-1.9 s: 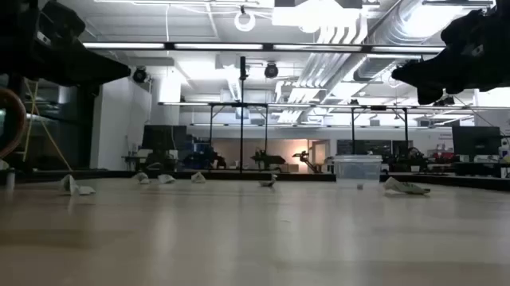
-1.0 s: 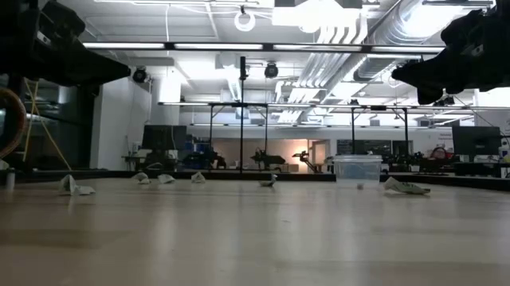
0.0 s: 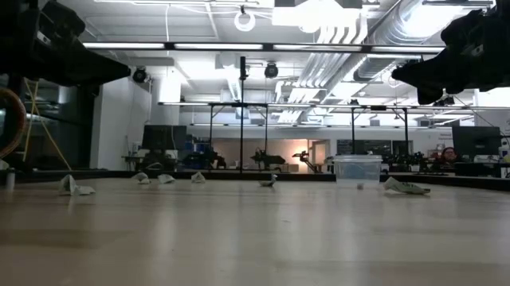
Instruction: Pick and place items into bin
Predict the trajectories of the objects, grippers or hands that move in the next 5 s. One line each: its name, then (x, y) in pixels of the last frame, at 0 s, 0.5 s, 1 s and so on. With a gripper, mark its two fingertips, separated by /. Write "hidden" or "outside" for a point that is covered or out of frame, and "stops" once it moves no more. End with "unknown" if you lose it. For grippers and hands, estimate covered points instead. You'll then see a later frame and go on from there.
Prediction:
robot's right gripper: (394, 75)/(394, 75) (394, 75)/(394, 75) (394, 75)/(394, 75) (392, 78)/(392, 78) (390, 75)/(390, 75) (389, 61)/(384, 69) (362, 87)/(360, 94) (348, 106)/(343, 111) (355, 139)/(351, 143) (388, 156)/(379, 159) (397, 190)/(390, 184)

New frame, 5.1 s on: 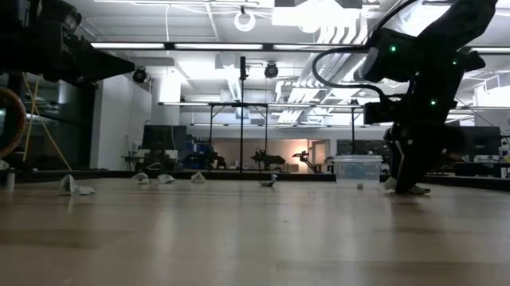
crumpled printed paper: (406, 187) (395, 184) (349, 148) (346, 145) (359, 154) (353, 180) stops
crumpled paper scrap: (269, 182) (269, 182) (269, 182) (269, 182) (269, 182) (269, 182) (269, 182) (269, 182) (268, 181) (281, 158) (323, 133)
robot's right gripper: (398, 194)/(392, 188) (373, 178)/(373, 178) (341, 140)/(341, 139) (336, 131)/(336, 131) (350, 144)/(351, 144) (322, 128)/(325, 131) (272, 150)/(274, 148) (266, 180)/(270, 176) (269, 181)/(271, 179) (271, 163)/(272, 163) (342, 133)/(343, 133)

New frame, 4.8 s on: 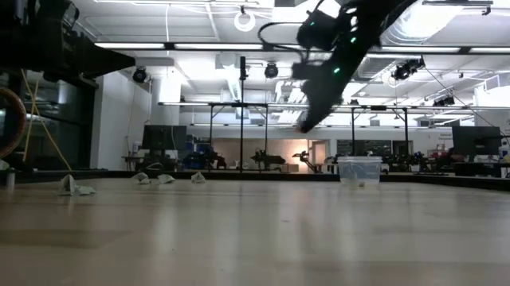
crumpled paper scrap: (301, 126) (355, 144) (365, 182) stops
robot's right gripper: (309, 130)/(309, 130) (358, 146)/(358, 145) (344, 147)/(347, 147) (348, 108)/(339, 119) (494, 62)/(466, 93) outside outside outside outside outside outside

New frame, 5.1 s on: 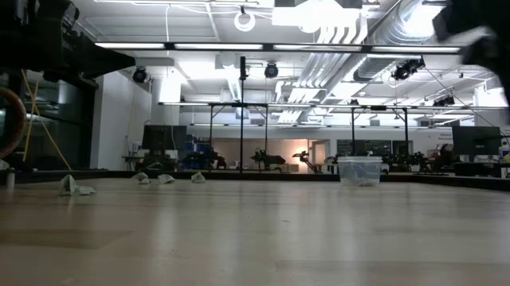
robot's right gripper: outside/(508, 124) (474, 123)/(416, 134) outside/(459, 193) outside outside outside outside outside outside outside (380, 74)/(372, 81)

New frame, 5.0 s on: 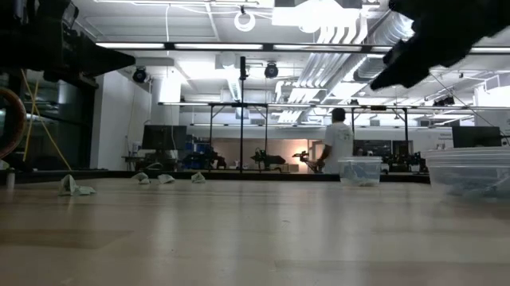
crumpled paper scrap: (141, 179) (141, 179) (141, 179) (141, 179) (141, 179) (141, 179) (141, 179) (141, 179) (141, 179) (147, 173) (199, 136)
robot's left gripper: (136, 61)/(135, 60) (136, 61)/(135, 60) (136, 61)/(135, 60) (140, 48)/(138, 36) (162, 82)/(171, 77) (152, 136)/(165, 135) (138, 162)/(152, 164) (135, 176)/(148, 179) (140, 177)/(150, 179) (145, 177)/(146, 177) (209, 137)/(209, 136)
robot's right gripper: (380, 74)/(372, 81) (396, 49)/(393, 52) (404, 62)/(404, 62) (401, 63)/(401, 64) (396, 70)/(396, 70) (397, 77)/(397, 77) stops

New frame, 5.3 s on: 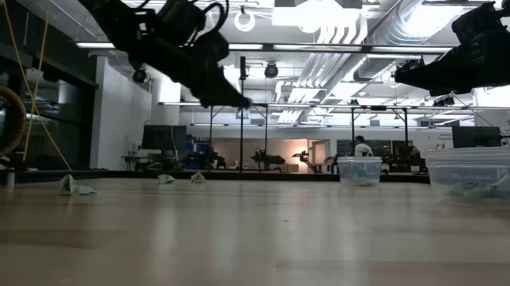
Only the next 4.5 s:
crumpled paper scrap: (245, 106) (298, 83) (334, 68) (369, 52) (388, 41) (401, 31) (401, 34) (398, 38) (397, 37) (398, 34)
robot's left gripper: (249, 106)/(249, 105) (300, 84)/(300, 83) (351, 68)/(352, 65) (376, 51)/(377, 48) (384, 43)/(385, 39) (402, 33)/(404, 29) (402, 41)/(404, 36) (401, 41)/(403, 37) (399, 47)/(407, 26) (378, 40)/(376, 6)
robot's right gripper: (397, 80)/(397, 80) (398, 80)/(395, 82) (405, 70)/(396, 61) (400, 55)/(395, 42) (400, 48)/(398, 34) (398, 48)/(397, 34) (400, 42)/(398, 29) (399, 40)/(398, 35) (398, 38)/(398, 36) (398, 34)/(398, 33)

